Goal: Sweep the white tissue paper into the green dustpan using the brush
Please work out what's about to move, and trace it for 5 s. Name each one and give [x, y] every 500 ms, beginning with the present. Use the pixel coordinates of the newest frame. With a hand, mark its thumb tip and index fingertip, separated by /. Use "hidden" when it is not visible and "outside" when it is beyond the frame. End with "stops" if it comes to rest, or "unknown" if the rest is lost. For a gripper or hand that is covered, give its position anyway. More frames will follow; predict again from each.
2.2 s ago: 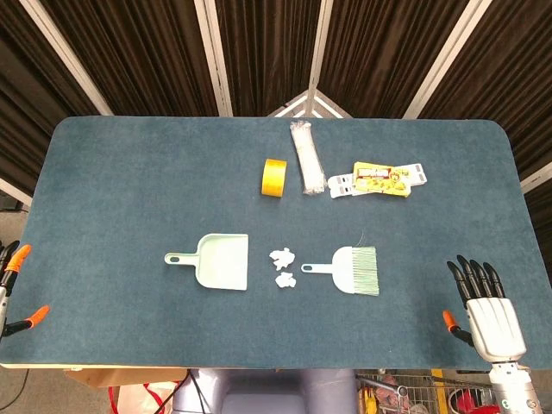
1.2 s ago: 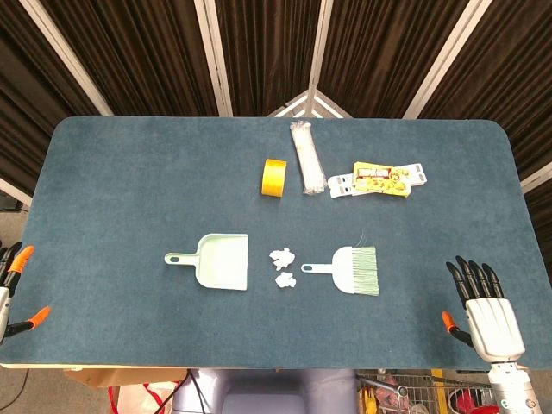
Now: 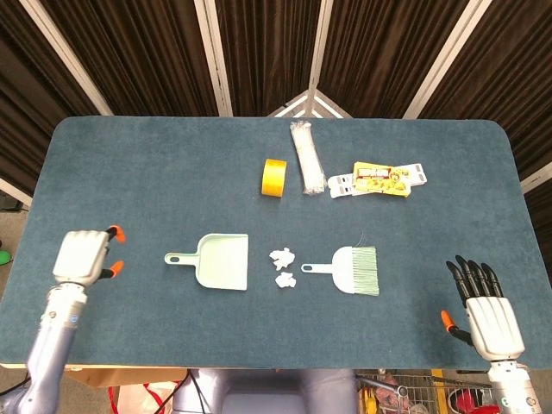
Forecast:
left robot hand: [122, 263]/[122, 240] [160, 267]/[163, 230] [167, 270]/[171, 237] [178, 270]/[181, 248] [184, 267]/[186, 250] stops
right robot hand: [443, 311]/[448, 262] [441, 311]/[446, 261] [435, 311]/[439, 262] [435, 311]/[438, 261] [435, 310]/[438, 261] [413, 300]/[415, 250] [364, 287]/[360, 244] [332, 283]/[325, 249] [317, 282]/[312, 253] [321, 280]/[317, 255] [321, 279]/[319, 258]

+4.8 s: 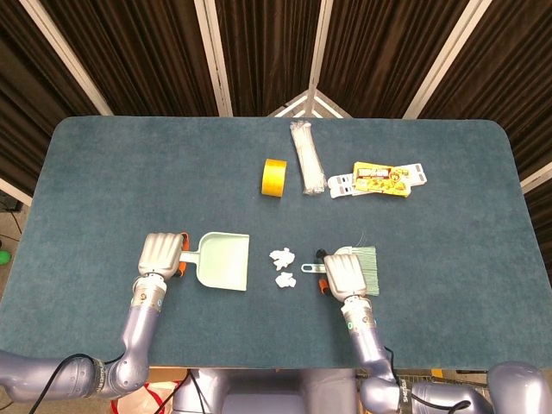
green dustpan: [216, 260] [216, 260] [217, 262] [226, 263] [239, 267] [248, 267] [249, 266] [252, 267] [253, 267] [254, 271] [254, 273]
small green brush: [350, 270] [351, 271] [349, 272] [334, 269] [316, 269] [304, 271] [281, 278] [255, 276] [282, 253] [296, 263] [309, 257]
larger crumpled white tissue: [282, 258] [282, 258] [282, 258] [282, 258] [282, 258] [282, 258] [274, 259] hidden [251, 256] [251, 260] [250, 263]
smaller crumpled white tissue: [285, 280] [285, 280] [285, 280] [285, 280] [285, 280] [285, 280] [268, 280] [260, 286] [256, 285] [256, 289] [255, 292]
left robot hand: [183, 265]/[185, 249] [183, 265]/[185, 249] [183, 265]/[186, 250] [192, 266]/[195, 251] [205, 268]/[208, 253] [214, 268]/[217, 254] [215, 267]/[219, 253] [219, 267]/[223, 253] [220, 267]/[223, 254] [221, 275]/[225, 252] [212, 276]/[217, 238]
right robot hand: [322, 279]/[319, 256] [321, 279]/[320, 261] [320, 279]/[319, 262] [310, 272]/[311, 257] [300, 269]/[303, 254] [286, 268]/[289, 254] [264, 274]/[267, 260] [245, 266]/[249, 252] [273, 244]/[277, 230] [291, 253]/[295, 238] [303, 249]/[308, 235]

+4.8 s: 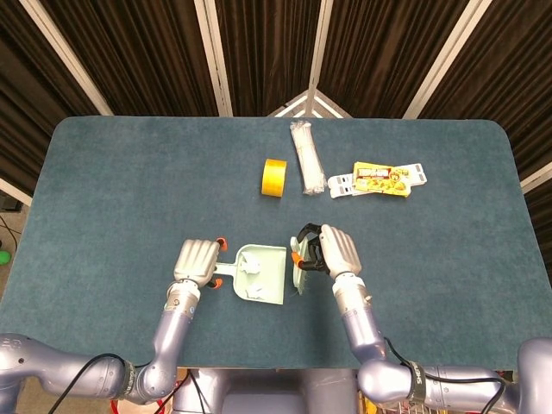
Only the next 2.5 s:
small green brush: [300, 264] [318, 250] [359, 240] [402, 238] [393, 247] [376, 256]
left robot hand: [220, 281]/[224, 248] [203, 270]/[208, 226] [159, 266]/[158, 206] [124, 282]/[117, 220] [101, 297]/[93, 235] [85, 308]/[77, 246]
right robot hand: [294, 254]/[298, 240] [314, 244]/[319, 229] [355, 238]/[358, 225] [394, 246]/[395, 231] [396, 269]/[392, 238] [392, 290]/[383, 244]

